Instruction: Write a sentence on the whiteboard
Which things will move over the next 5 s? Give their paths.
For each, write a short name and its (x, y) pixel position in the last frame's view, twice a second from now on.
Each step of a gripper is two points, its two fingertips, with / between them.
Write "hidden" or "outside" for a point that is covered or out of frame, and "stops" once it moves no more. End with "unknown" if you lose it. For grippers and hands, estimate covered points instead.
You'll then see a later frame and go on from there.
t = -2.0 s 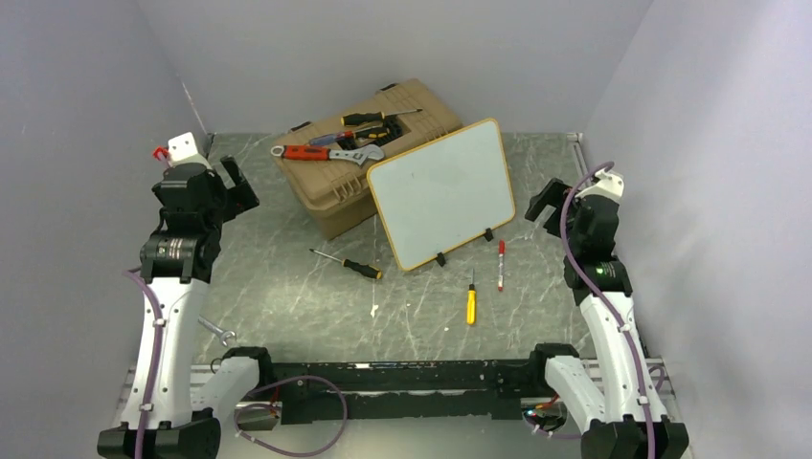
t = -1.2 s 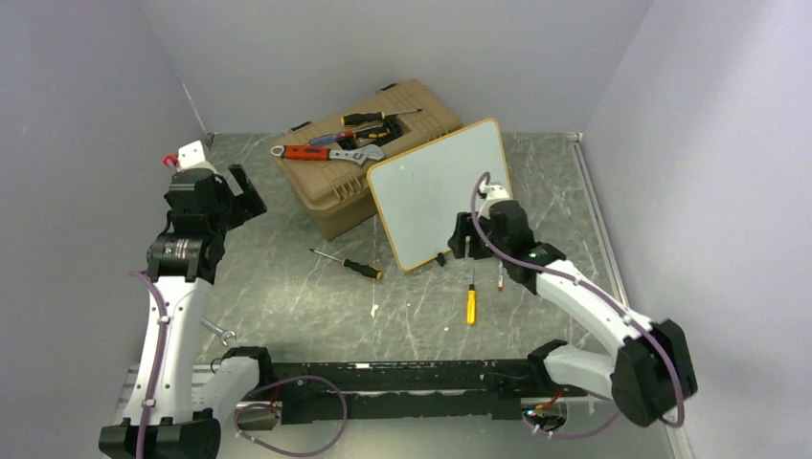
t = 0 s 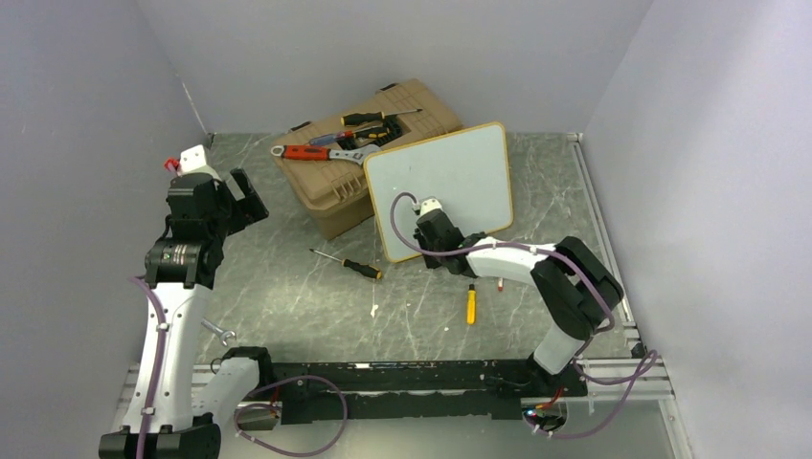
yellow-framed whiteboard: (440, 190) (435, 193) (436, 200) stops
white marker with red end: (501, 266) (501, 266) hidden hidden hidden (501, 266) (501, 266) (522, 256) (503, 217) (404, 200) (378, 215)
red marker cap: hidden (501, 247) hidden hidden hidden hidden hidden hidden (508, 196) (396, 173) (366, 194)
robot's left gripper: (219, 216)/(258, 199) (219, 218)/(259, 202) (221, 219)/(260, 202) (223, 221)/(262, 205) (231, 219)/(270, 208) (267, 218)/(303, 212) (271, 219)/(306, 212) (271, 220)/(306, 213) (284, 199)/(314, 191) (334, 178)/(354, 167) (358, 190)/(373, 183)
robot's right gripper: (426, 256)/(430, 254) (402, 260)/(406, 259) (395, 270)/(399, 269) (393, 284)/(409, 281) (409, 277)/(435, 273) (486, 269)/(506, 276) (494, 273)/(507, 278) (519, 271)/(520, 271) (527, 199)/(528, 199) (403, 210)/(404, 209) (377, 219)/(378, 218)

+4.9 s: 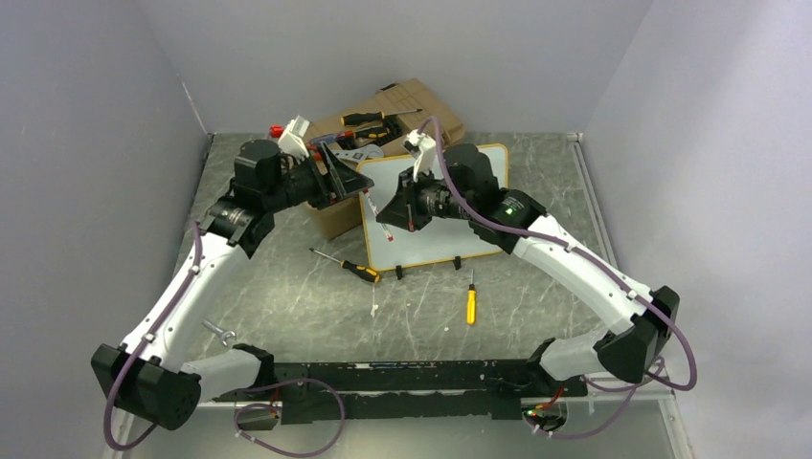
white marker with red end: (378, 214) (376, 224) (373, 217) (375, 220) (377, 230) (392, 247) (423, 246) (431, 243) (435, 241) (427, 230) (389, 213)
red marker cap: (367, 193) (363, 202) (358, 195) (358, 199) (356, 205) (316, 192) (290, 244) (294, 284) (300, 286) stops
robot's left gripper: (356, 190)/(372, 181) (368, 189)/(368, 188) (361, 184)/(362, 183) (366, 189)/(367, 188) (363, 195)/(364, 194) (312, 172)/(313, 170) (292, 247)/(293, 246) (294, 281)/(296, 279) (288, 290)/(302, 280) (260, 244)/(290, 230) (264, 241)/(294, 233)
robot's right gripper: (379, 217)/(380, 217) (377, 226)/(378, 226) (372, 226)/(395, 214) (364, 219)/(367, 218) (367, 225)/(368, 224) (386, 254)/(387, 253) (418, 244)/(419, 244) (425, 242)/(427, 242) (431, 241)/(433, 241) (422, 227)/(424, 227) (383, 211)/(385, 211)

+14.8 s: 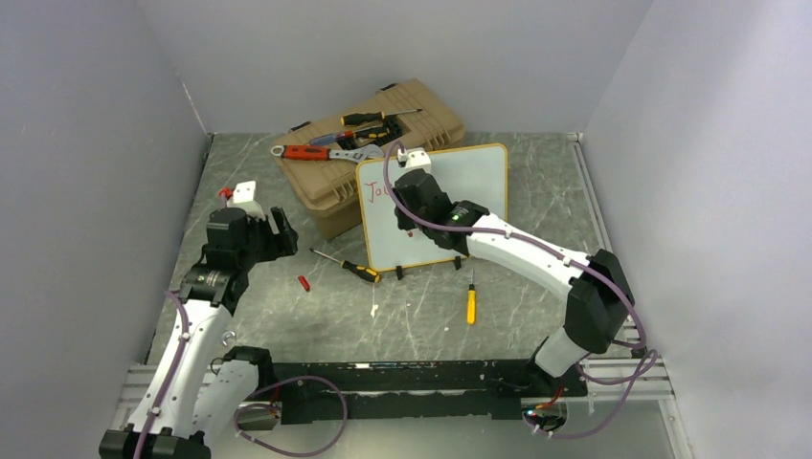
white marker with red end: (401, 212) (398, 220) (395, 229) (399, 231) (412, 220) (425, 210) (418, 212) (416, 214) (416, 217) (416, 216) (416, 209)
robot's right gripper: (400, 210)/(402, 210) (399, 224)/(402, 224) (394, 233)/(396, 232) (388, 238)/(389, 237) (392, 220)/(394, 220) (421, 211)/(423, 210) (413, 211)/(415, 211) (415, 212)/(417, 212) (413, 218)/(415, 217) (415, 217)/(417, 217) (412, 208)/(415, 208)

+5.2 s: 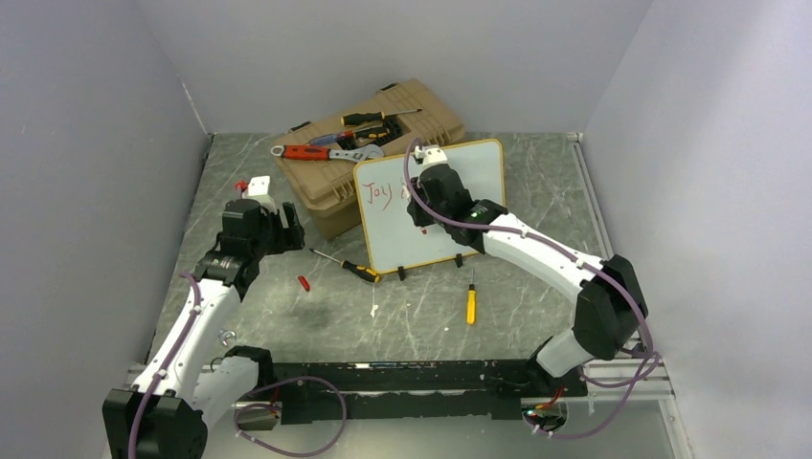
white marker with red end: (414, 208) (419, 209) (418, 215) (419, 224) (419, 222) (417, 213) (419, 213) (420, 214) (422, 218) stops
robot's right gripper: (412, 208)/(414, 208) (416, 207)/(418, 207) (416, 213)/(418, 212) (417, 223)/(419, 223) (417, 220)/(419, 220) (416, 212)/(418, 212) (418, 211)/(420, 211) (421, 211)/(423, 211) (422, 216)/(424, 216) (423, 220)/(425, 219) (438, 209)/(440, 209)

